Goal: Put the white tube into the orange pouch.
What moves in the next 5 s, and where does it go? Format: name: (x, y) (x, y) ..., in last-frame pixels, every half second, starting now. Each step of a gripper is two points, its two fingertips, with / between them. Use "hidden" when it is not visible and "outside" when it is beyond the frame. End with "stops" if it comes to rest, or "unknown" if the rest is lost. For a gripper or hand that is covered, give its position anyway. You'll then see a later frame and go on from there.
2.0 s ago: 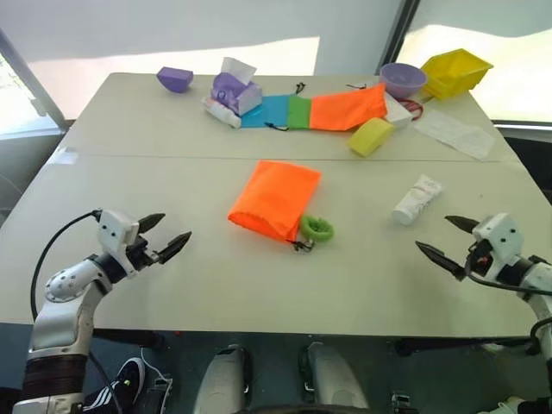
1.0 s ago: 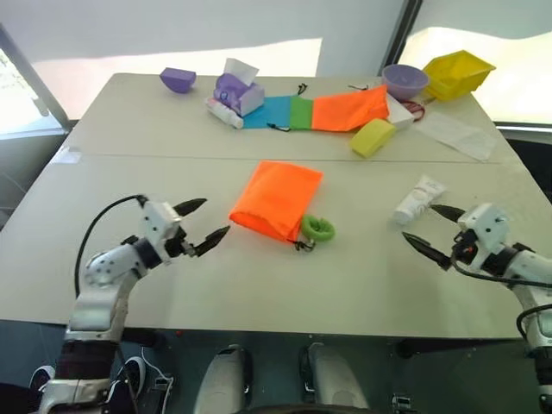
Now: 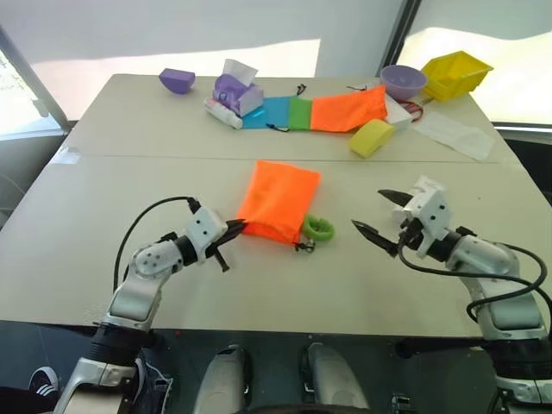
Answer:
orange drawstring pouch: (279, 201) (278, 202) (279, 201) (278, 201) (278, 201) (278, 201) (280, 198) (279, 198) (281, 198) (275, 192) (271, 189)
white tube: (417, 200) (417, 200) (419, 199) (411, 198) (412, 195) (349, 180) (294, 256) (296, 232) (293, 219) hidden hidden
left gripper: (246, 220)/(248, 223) (254, 224)/(258, 227) (254, 220)/(258, 223) (252, 218)/(255, 221) (252, 218)/(255, 221) (251, 219)/(255, 222) (253, 218)/(257, 221) (253, 219)/(258, 222) (258, 216)/(262, 221) stops
right gripper: (351, 219)/(378, 191) (378, 205)/(408, 189) (403, 202)/(430, 198) (383, 210)/(414, 206) (395, 208)/(417, 206) (346, 208)/(370, 194) (304, 286)/(321, 264) (292, 254)/(315, 241) (292, 243)/(311, 231) (287, 230)/(302, 222) (284, 223)/(295, 215)

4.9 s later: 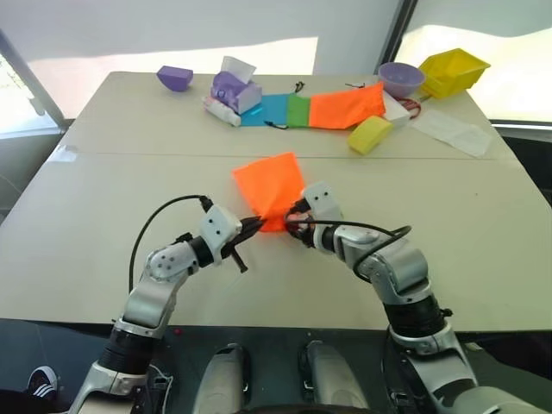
orange drawstring pouch: (272, 190) (267, 188) (260, 192) (261, 194) (261, 198) (260, 202) stops
green fuzzy ring: hidden (326, 205) (324, 205) (324, 207) (320, 211) (314, 214) (308, 214) (324, 211) (331, 208) (333, 209) (335, 209)
left gripper: (261, 216)/(266, 220) (259, 221)/(264, 224) (256, 223)/(261, 227) (240, 220)/(243, 225) (238, 221)/(241, 225) (239, 223)/(243, 227) (241, 224)/(245, 228) (239, 225)/(244, 230) (247, 227)/(257, 247) (277, 223)/(285, 246) (311, 218)/(317, 240)
right gripper: (285, 224)/(297, 216) (279, 216)/(288, 210) (270, 217)/(280, 210) (285, 244)/(303, 216) (294, 243)/(311, 212) (301, 236)/(317, 205) (304, 228)/(318, 202) (323, 222)/(331, 212) (329, 220)/(337, 213) (331, 221)/(339, 214) (333, 221)/(341, 215)

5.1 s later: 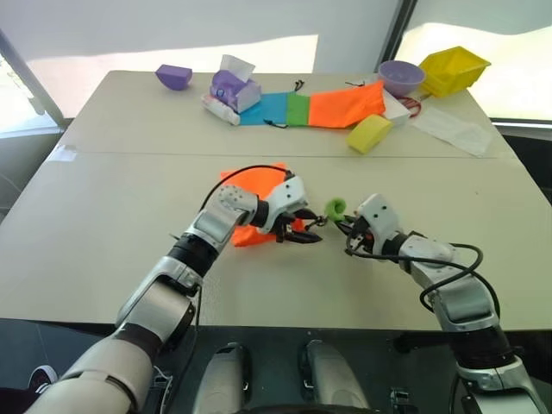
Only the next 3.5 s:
green fuzzy ring: (336, 210) (334, 205) (332, 202) (333, 201) (346, 188) (372, 170) (361, 190) (358, 199)
left gripper: (317, 216)/(323, 239) (314, 220)/(318, 233) (313, 220)/(316, 230) (312, 219)/(314, 226) (305, 220)/(307, 225) (293, 216)/(296, 225) (286, 198)/(296, 224) (268, 189)/(280, 218)
right gripper: (334, 222)/(342, 215) (333, 217)/(340, 210) (331, 214)/(339, 207) (331, 213)/(339, 206) (345, 201)/(353, 194) (370, 183)/(380, 175) (359, 200)/(380, 190) (354, 204)/(385, 183)

